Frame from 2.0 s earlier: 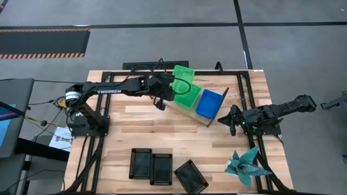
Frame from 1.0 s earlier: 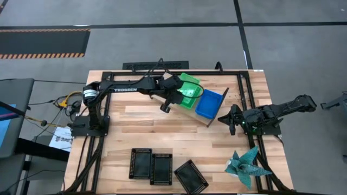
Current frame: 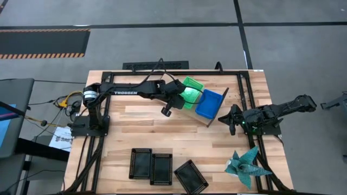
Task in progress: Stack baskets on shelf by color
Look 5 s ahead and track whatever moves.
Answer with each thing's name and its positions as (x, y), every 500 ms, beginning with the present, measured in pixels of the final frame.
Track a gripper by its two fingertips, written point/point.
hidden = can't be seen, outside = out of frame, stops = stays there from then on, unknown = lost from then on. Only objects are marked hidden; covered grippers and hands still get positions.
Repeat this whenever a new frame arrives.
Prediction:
robot's left gripper: (181, 103)/(181, 103) (181, 101)/(181, 101) (180, 101)/(180, 101) (182, 102)/(182, 102) (182, 99)/(181, 102) (184, 95)/(183, 98) (192, 97)/(192, 97) (192, 98)/(192, 98) (181, 88)/(181, 88) (173, 75)/(173, 75) (177, 79)/(177, 79)

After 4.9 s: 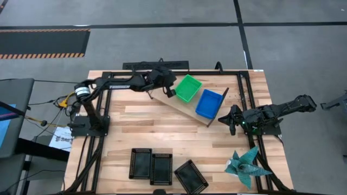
green plastic basket: (188, 88) (188, 89) (189, 90) (190, 91) (190, 91) (190, 91) (190, 91) (190, 91) (189, 93) stops
robot's left gripper: (176, 79)/(176, 79) (175, 82)/(175, 82) (176, 89)/(176, 89) (179, 96)/(179, 96) (177, 82)/(177, 82) (181, 83)/(181, 83) (185, 88)/(185, 88) (191, 96)/(191, 96) (190, 102)/(190, 102) (190, 101)/(190, 101) (175, 81)/(175, 81)

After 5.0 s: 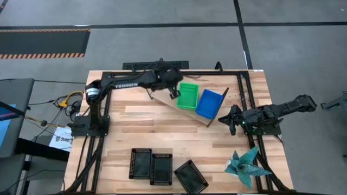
black plastic basket: (140, 164) (140, 164) (140, 164) (140, 164) (140, 164) (140, 164) (140, 164) (140, 164) (140, 163) (140, 153) (145, 128)
robot's left gripper: (175, 81)/(175, 81) (175, 81)/(175, 81) (178, 85)/(178, 85) (184, 86)/(184, 86) (173, 91)/(173, 91) (150, 132)/(150, 135) (143, 160)/(142, 171) (146, 175)/(145, 186) (143, 175)/(143, 185) (141, 173)/(141, 174) (148, 140)/(148, 140)

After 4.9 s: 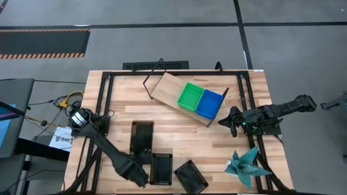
black plastic basket: (142, 138) (158, 90) (164, 86) (167, 84) stops
robot's left gripper: (144, 150)/(144, 150) (157, 102)/(157, 102) (162, 87)/(162, 87) (164, 94)/(164, 94) (165, 95)/(165, 95) (164, 93)/(162, 98) (154, 117)/(153, 123) (159, 164)/(156, 172) (165, 178)/(164, 187) (164, 183)/(163, 191) (161, 181)/(160, 188)

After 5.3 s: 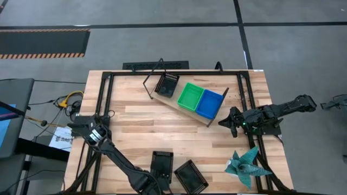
black plastic basket: (162, 167) (164, 136) (168, 95) (168, 76) (168, 81) (167, 85) stops
black plastic basket: (191, 177) (191, 177) (191, 177) (191, 177) (191, 177) (191, 177) (191, 177) (191, 177) (191, 177) (190, 175) (188, 170)
robot's left gripper: (161, 181)/(161, 183) (159, 156)/(159, 156) (165, 101)/(165, 101) (164, 87)/(164, 87) (163, 92)/(163, 92) (163, 95)/(163, 95) (162, 90)/(160, 96) (171, 116)/(169, 125) (183, 151)/(181, 161) (196, 173)/(192, 182) (203, 186)/(198, 194)

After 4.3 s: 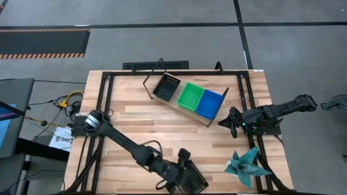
black plastic basket: (191, 177) (189, 172) (187, 167) (179, 148) (178, 139) (177, 139) (177, 139) (177, 139) (179, 132) (174, 95) (164, 74)
robot's left gripper: (195, 170)/(191, 180) (199, 182)/(194, 191) (197, 173)/(194, 182) (175, 139)/(173, 147) (170, 129)/(171, 137) (195, 144)/(199, 153) (188, 143)/(193, 151) (186, 147)/(187, 150) (178, 151)/(178, 151) (173, 103)/(173, 103) (162, 90)/(162, 90)

